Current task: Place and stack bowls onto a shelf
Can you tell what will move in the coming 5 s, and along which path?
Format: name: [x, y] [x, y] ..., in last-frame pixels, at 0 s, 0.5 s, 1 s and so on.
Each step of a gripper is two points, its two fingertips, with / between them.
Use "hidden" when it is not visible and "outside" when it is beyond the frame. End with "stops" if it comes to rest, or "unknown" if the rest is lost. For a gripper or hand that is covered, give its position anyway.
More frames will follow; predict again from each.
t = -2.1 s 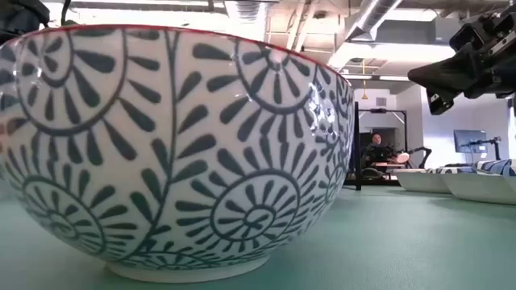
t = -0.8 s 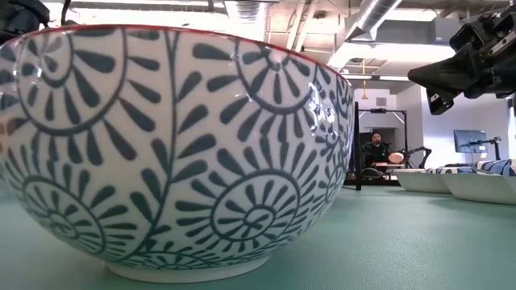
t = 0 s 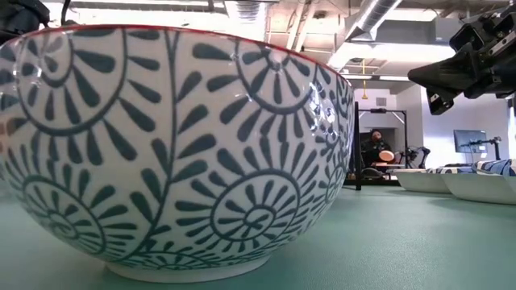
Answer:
white scalloped dish with blue pattern: [433, 180] [433, 180] [433, 180] [433, 180] [433, 180] [433, 178] [432, 174] [431, 176] [426, 168] [381, 108] hidden
robot's left gripper: [136, 89]/[136, 89] [144, 80]/[144, 80] [161, 60]/[161, 60] [200, 61]/[200, 61] [200, 65]/[200, 65] [193, 73]/[196, 71] [187, 80]/[191, 78] [185, 84]/[188, 82] stops
robot's right gripper: [408, 80]/[407, 82] [399, 78]/[398, 79] [402, 52]/[402, 55] [384, 94]/[386, 95] [403, 142]/[412, 141] [397, 168]/[421, 168] [385, 180]/[408, 180] [389, 179]/[399, 179] [392, 155]/[394, 155] [360, 89]/[360, 89] [288, 68]/[288, 68]

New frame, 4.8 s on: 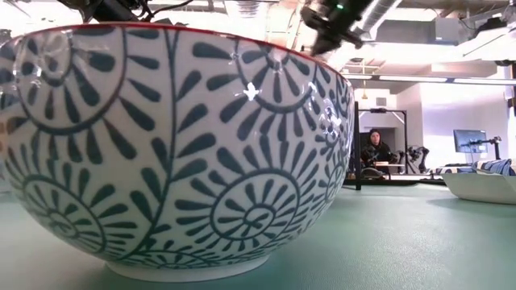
white scalloped dish with blue pattern: hidden hidden hidden hidden hidden hidden hidden [345, 103] [336, 59] [313, 61] hidden
robot's left gripper: [187, 83]/[190, 81] [183, 88]/[187, 86] [183, 89]/[187, 86] [180, 93]/[183, 90] [206, 96]/[211, 87] [215, 165]/[223, 160] [233, 182]/[233, 182] [271, 97]/[271, 97] [287, 59]/[287, 59] [266, 54]/[272, 48] [249, 63]/[257, 57]
robot's right gripper: [308, 58]/[308, 58] [284, 94]/[284, 94] [279, 95]/[282, 95] [264, 70]/[276, 76] [295, 33]/[307, 44] [320, 28]/[331, 39] [342, 36]/[353, 49] [348, 34]/[350, 56] [336, 48]/[337, 65] [321, 61]/[322, 63] [316, 83]/[317, 84]

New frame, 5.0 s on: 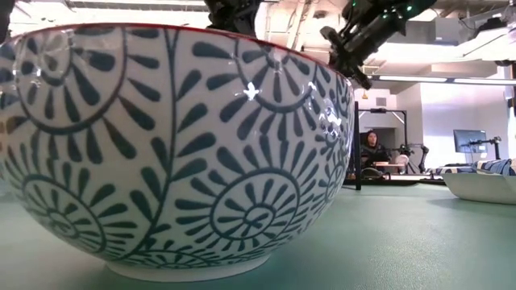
white scalloped dish with blue pattern: [485, 185] [485, 185] [485, 185] [485, 185] [485, 185] [480, 172] [468, 172] [439, 153] [392, 108] [330, 63] [303, 64]
robot's left gripper: [249, 63]/[257, 57] [238, 71]/[245, 66] [240, 72]/[246, 65] [252, 76]/[257, 68] [254, 75]/[258, 67] [253, 75]/[257, 67] [252, 75]/[256, 68] [252, 76]/[256, 68] [255, 73]/[261, 64] [260, 67]/[265, 59] [245, 72]/[249, 67]
robot's right gripper: [316, 83]/[317, 84] [318, 91]/[327, 99] [346, 77]/[359, 87] [382, 88]/[398, 96] [451, 150]/[463, 150] [480, 183]/[481, 178] [471, 177]/[471, 177] [432, 141]/[432, 141] [397, 127]/[397, 128] [340, 67]/[340, 67] [319, 77]/[320, 77]

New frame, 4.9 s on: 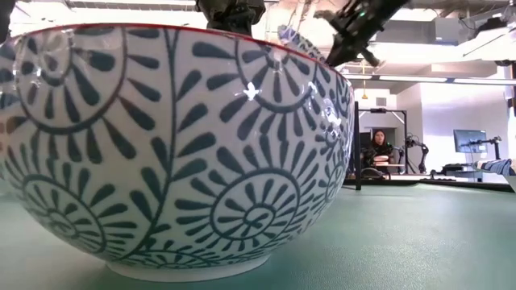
white scalloped dish with blue pattern: [508, 174] [508, 174] [508, 174] [508, 174] [508, 174] [508, 174] [502, 173] [496, 171] [464, 99] [419, 44] [394, 37]
robot's left gripper: [252, 69]/[256, 64] [232, 77]/[236, 72] [239, 76]/[243, 71] [245, 72]/[248, 67] [248, 68]/[252, 63] [277, 42]/[282, 34] [322, 21]/[329, 8] [330, 37]/[339, 22] [333, 57]/[352, 28] [326, 47]/[345, 16] [329, 42]/[330, 41]
robot's right gripper: [322, 70]/[323, 70] [313, 77]/[319, 81] [320, 65]/[331, 73] [322, 92]/[333, 99] [356, 67]/[365, 76] [475, 85]/[472, 102] outside outside [478, 105]/[478, 105] [429, 68]/[429, 69] [418, 56]/[420, 64]

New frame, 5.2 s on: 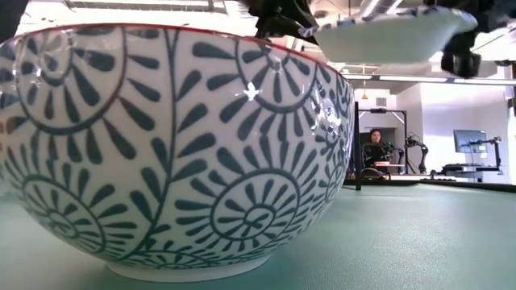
white scalloped dish with blue pattern: [389, 36] [362, 36] [335, 35] [308, 35] hidden hidden hidden hidden hidden hidden hidden
robot's left gripper: [323, 39]/[323, 39] [291, 44]/[291, 44] [279, 43]/[279, 43] [272, 49]/[273, 48] [262, 43]/[267, 28] [245, 24]/[250, 6] [240, 33]/[246, 16] [236, 38]/[242, 22] [222, 53]/[230, 40] [190, 74]/[199, 66] [184, 67]/[194, 59]
robot's right gripper: [407, 37]/[408, 53] outside [364, 25]/[351, 13] [332, 33]/[331, 32] [326, 41]/[326, 41] [304, 82]/[304, 82] [299, 77]/[300, 74] [287, 35]/[290, 38] [284, 100]/[288, 102] [286, 114]/[290, 115] [306, 54]/[310, 58]

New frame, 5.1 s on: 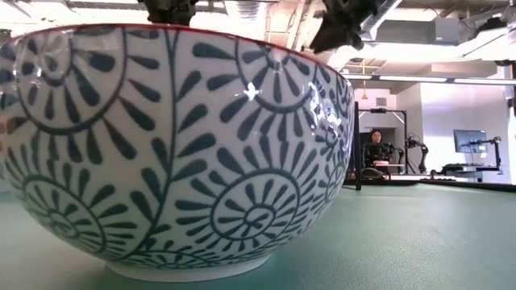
red-rimmed bowl with spiral pattern: [171, 151] [171, 151] [171, 151] [171, 151] [171, 151] [205, 131] [212, 94] [199, 62] [196, 42] [179, 33] [203, 43]
robot's left gripper: [182, 60]/[192, 52] [170, 56]/[182, 42] [184, 34]/[192, 7] [187, 22]/outside [157, 43]/outside [141, 36]/outside [136, 31]/outside [162, 47]/[166, 2] [178, 65]/[187, 33] [176, 80]/[176, 79] [197, 63]/[197, 63]
robot's right gripper: [308, 47]/[312, 52] [306, 0]/[305, 11] [285, 1]/[282, 30] [288, 51]/[298, 94] [285, 114]/[307, 157] [306, 147]/[321, 176] [311, 162]/[312, 165] [278, 108]/[280, 109] [252, 62]/[254, 63] outside/[237, 12] outside

